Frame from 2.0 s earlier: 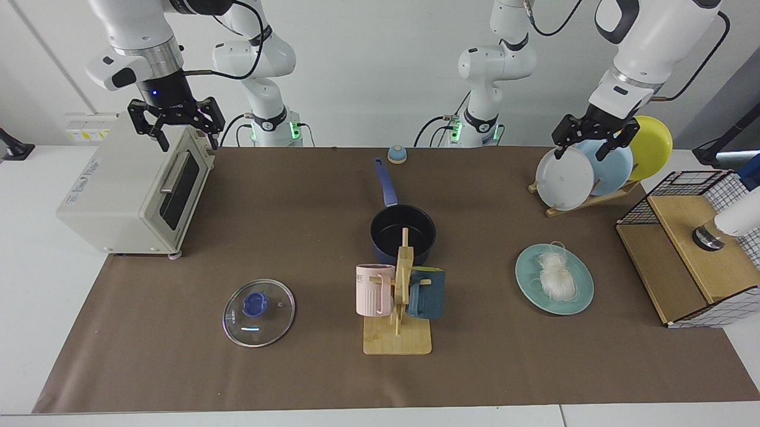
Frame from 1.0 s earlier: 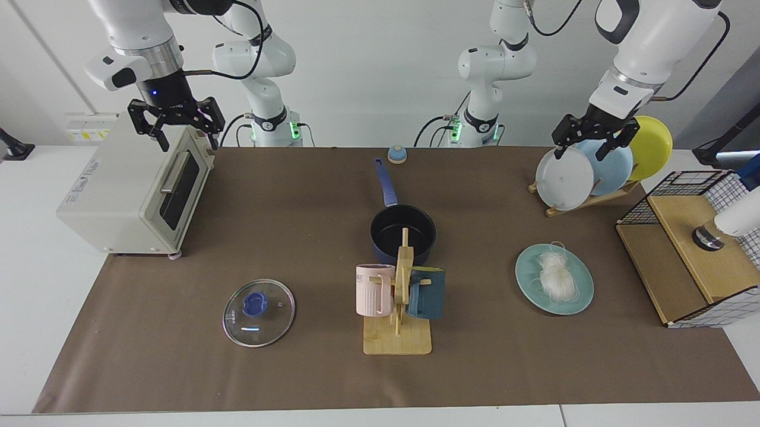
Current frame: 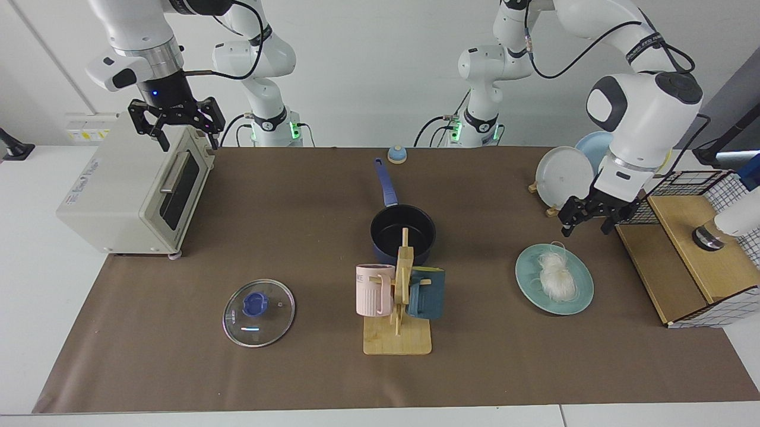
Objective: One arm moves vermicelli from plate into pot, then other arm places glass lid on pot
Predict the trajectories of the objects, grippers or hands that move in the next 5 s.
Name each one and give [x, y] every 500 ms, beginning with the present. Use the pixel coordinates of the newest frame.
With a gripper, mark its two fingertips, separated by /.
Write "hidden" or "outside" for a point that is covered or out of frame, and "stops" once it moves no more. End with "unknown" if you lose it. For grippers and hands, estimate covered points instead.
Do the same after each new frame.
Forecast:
white vermicelli bundle: [556, 275] [556, 275] [557, 278] [558, 280] [559, 272] [555, 249] [427, 213] [408, 230] [404, 236] stops
glass lid with blue knob: [259, 312] [259, 312] [259, 312] [259, 312] [259, 312] [259, 312] [259, 312] [259, 312] [259, 312] [252, 301] [254, 257]
left gripper: [165, 151]/[215, 149] [167, 176]/[217, 175] [189, 227]/[238, 226] [205, 258]/[251, 256] [221, 291]/[265, 290] [229, 302]/[270, 300] [239, 312]/[272, 310] [242, 312]/[268, 310] [242, 312]/[267, 310] [235, 299]/[262, 296] [235, 252]/[264, 250]
right gripper: [565, 235]/[606, 234] [544, 276]/[578, 272] [537, 283]/[569, 278] [539, 285]/[569, 278] [544, 275]/[569, 268] [538, 249]/[568, 243] [413, 209]/[441, 207] [396, 229]/[423, 225] [391, 235]/[419, 231] [388, 235]/[424, 233] [425, 222]/[466, 221]

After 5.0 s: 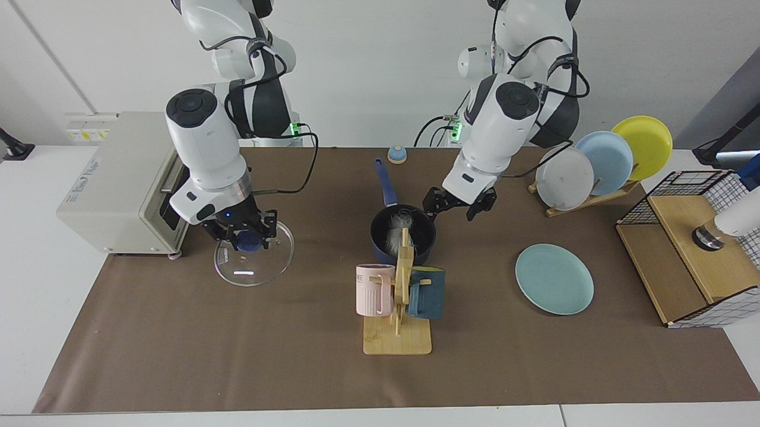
glass lid with blue knob: [254, 253] [275, 230] [343, 204] [392, 198] [404, 216] [403, 232] stops
left gripper: [235, 248]/[265, 246] [257, 225]/[286, 224] [328, 198]/[356, 198] [381, 192]/[406, 192] [393, 210]/[418, 210] [393, 226]/[418, 226] [391, 227]/[418, 227] [386, 228]/[420, 228] [380, 221]/[422, 223] [349, 203]/[392, 206] [247, 209]/[295, 209]
right gripper: [429, 221]/[470, 219] [462, 207]/[502, 206] [534, 179]/[577, 179] [546, 179]/[588, 178] [546, 179]/[589, 179] [547, 177]/[588, 177] stops

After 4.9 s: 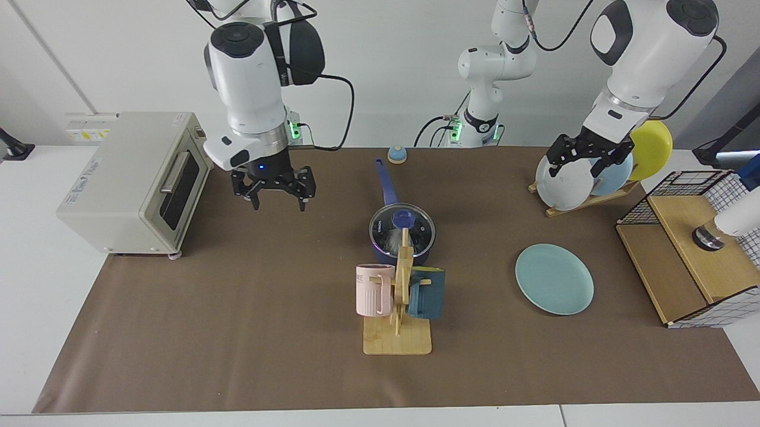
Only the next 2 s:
left gripper: [255, 210]/[303, 210] [216, 205]/[264, 204] [146, 152]/[197, 149] [141, 141]/[193, 139] [160, 153]/[208, 148]

